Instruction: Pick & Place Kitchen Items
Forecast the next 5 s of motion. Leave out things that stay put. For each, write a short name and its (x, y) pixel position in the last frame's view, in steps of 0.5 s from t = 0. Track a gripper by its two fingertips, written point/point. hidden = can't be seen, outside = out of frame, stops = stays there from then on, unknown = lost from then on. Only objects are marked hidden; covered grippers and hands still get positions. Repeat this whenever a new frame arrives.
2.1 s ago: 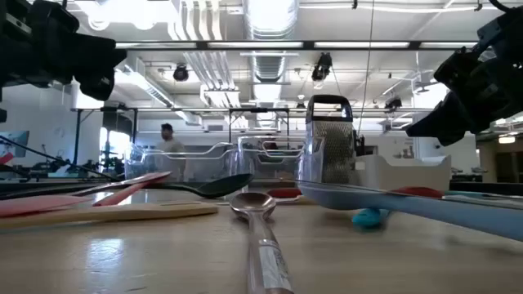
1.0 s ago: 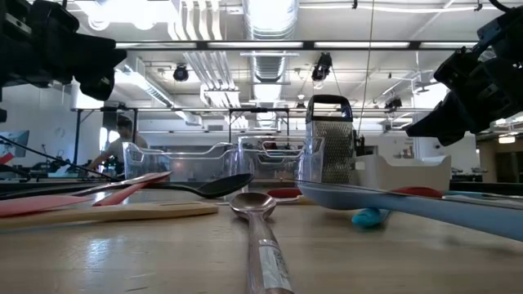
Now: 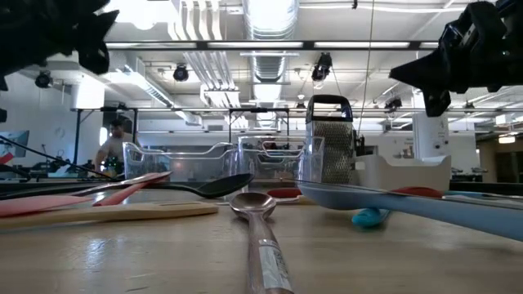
robot's left gripper: (129, 24)/(120, 14) (152, 29)/(147, 16) (149, 36)/(149, 33) (114, 73)/(117, 66) (117, 74)/(122, 63) (96, 115)/(105, 105) (101, 150)/(111, 146) (100, 177)/(111, 178) (105, 179)/(117, 179) (99, 197)/(111, 196) (102, 203)/(105, 203)
robot's right gripper: (390, 73)/(390, 74) (390, 69)/(389, 69) (390, 80)/(390, 80) (390, 80)/(390, 80) (390, 80)/(390, 80) (390, 80)/(390, 80) (391, 87)/(391, 87) stops

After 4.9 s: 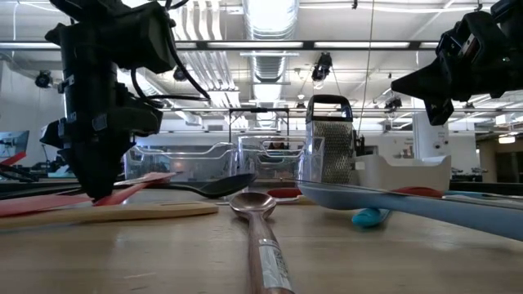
metal table knife: (124, 184) (121, 165) (146, 112) (175, 112) (190, 127) (186, 154) (184, 166) (183, 178) (182, 183) stops
robot's left gripper: (99, 203)/(103, 203) (124, 173)/(127, 172) (170, 112)/(171, 112) (186, 101)/(187, 102) (193, 139)/(193, 139) (181, 165)/(181, 166) (181, 183)/(181, 183) (180, 182)/(180, 184) (173, 145)/(175, 145) (197, 51)/(199, 47) (201, 33)/(201, 25)
robot's right gripper: (391, 87)/(391, 87) (391, 87)/(391, 87) (391, 87)/(391, 87) (391, 87)/(391, 87) (391, 92)/(391, 92) (392, 96)/(392, 96) (392, 96)/(392, 96) (392, 96)/(392, 96) (392, 93)/(392, 94) outside (388, 15)/(387, 15)

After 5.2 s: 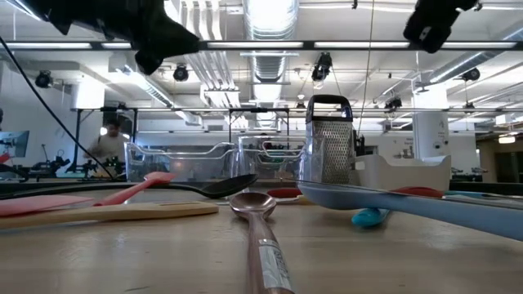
small red silicone spatula: (135, 189) (135, 189) (135, 189) (135, 189) (135, 189) (135, 189) (135, 189) (135, 189) (135, 189) (145, 187) (183, 146)
black serving spoon: (141, 188) (141, 188) (141, 188) (141, 188) (141, 188) (141, 188) (141, 188) (141, 188) (141, 188) (133, 188) (121, 187)
wooden slotted spatula: (105, 214) (105, 214) (105, 214) (105, 214) (105, 214) (105, 214) (105, 214) (105, 214) (105, 214) (112, 214) (124, 215)
large pink spatula: (34, 205) (34, 205) (34, 205) (34, 205) (34, 205) (34, 205) (34, 205) (34, 205) (34, 205) (40, 206) (47, 207)
robot's left gripper: (199, 52)/(200, 44) (199, 61)/(200, 54) (198, 65)/(199, 58) (180, 86)/(183, 71) (170, 84)/(158, 70) (168, 118)/(144, 117) (169, 143)/(135, 146) (160, 169)/(123, 173) (156, 194)/(117, 199) (147, 194)/(136, 196) (167, 158)/(164, 158)
robot's right gripper: (414, 25)/(414, 26) (460, 46)/(460, 46) (474, 69)/(474, 69) (461, 68)/(460, 69) (455, 68)/(455, 69) (455, 69)/(455, 69) (453, 70)/(453, 70) (450, 66)/(450, 66) (447, 65)/(447, 65) stops

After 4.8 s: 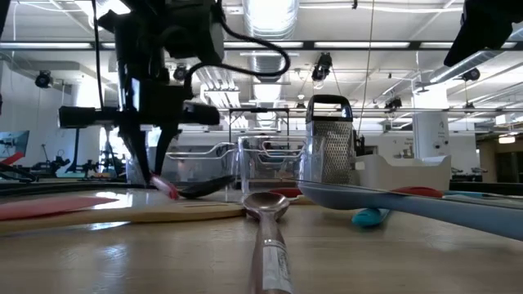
small red silicone spatula: (161, 185) (216, 89) (262, 40) (289, 34) (290, 30) (291, 27) (301, 28) (345, 42) (390, 56) (389, 109) (396, 135)
robot's left gripper: (153, 181)/(150, 182) (216, 97)/(215, 97) (281, 30)/(281, 30) (305, 10)/(305, 9) (304, 9)/(304, 7) (304, 8)/(304, 7) (304, 5)/(303, 3) (294, 19)/(294, 1) (292, 26)/(293, 7) (288, 39)/(289, 19) (286, 44)/(287, 24)
robot's right gripper: (447, 65)/(447, 65) (445, 67)/(445, 67) (397, 45)/(397, 45) outside outside outside outside (360, 22)/(360, 22) (383, 48)/(384, 48) (374, 95)/(375, 95) (375, 126)/(376, 126)

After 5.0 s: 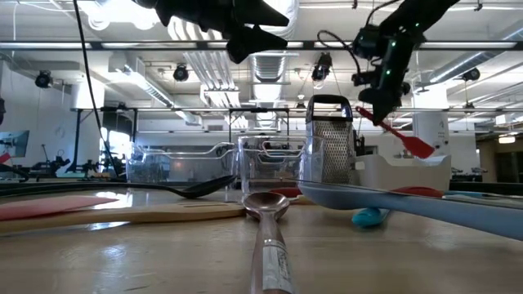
small red silicone spatula: (396, 135) (395, 149) (393, 162) (394, 171) stops
black serving spoon: (121, 187) (121, 187) (121, 187) (121, 187) (121, 187) (121, 187) (121, 187) (121, 187) (121, 187) (121, 187) (122, 173)
robot's left gripper: (286, 44)/(287, 24) (283, 51)/(284, 31) (282, 52)/(283, 32) (283, 51)/(284, 31) (283, 51)/(284, 31) (268, 75)/(269, 59) (234, 108)/(233, 96) (157, 141)/(156, 139) (144, 174)/(146, 171) (134, 196)/(136, 195) (141, 187)/(142, 186)
robot's right gripper: (375, 126)/(376, 126) (378, 146)/(378, 146) (380, 163)/(380, 162) (379, 143)/(382, 141) (395, 95)/(399, 96) (439, 101)/(444, 105) (410, 110)/(412, 115) (382, 90)/(382, 96) stops

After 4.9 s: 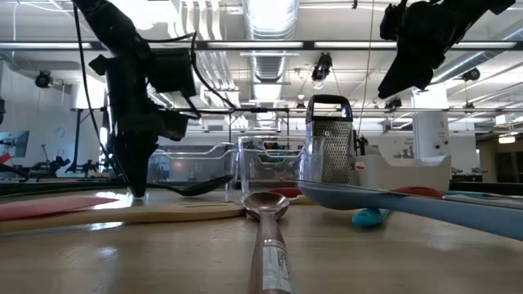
black serving spoon: (119, 186) (150, 114) (234, 41) (263, 77) (278, 108) (275, 132) (275, 144) (280, 141) (283, 143) (279, 162) (276, 174)
robot's left gripper: (138, 195)/(139, 194) (173, 119)/(174, 114) (260, 12)/(261, 6) (283, 50)/(285, 45) (280, 100)/(283, 96) (271, 122)/(274, 118) (269, 132)/(272, 128) (273, 129)/(277, 124) (278, 128)/(282, 123) (275, 131)/(284, 121) (273, 128)/(284, 117)

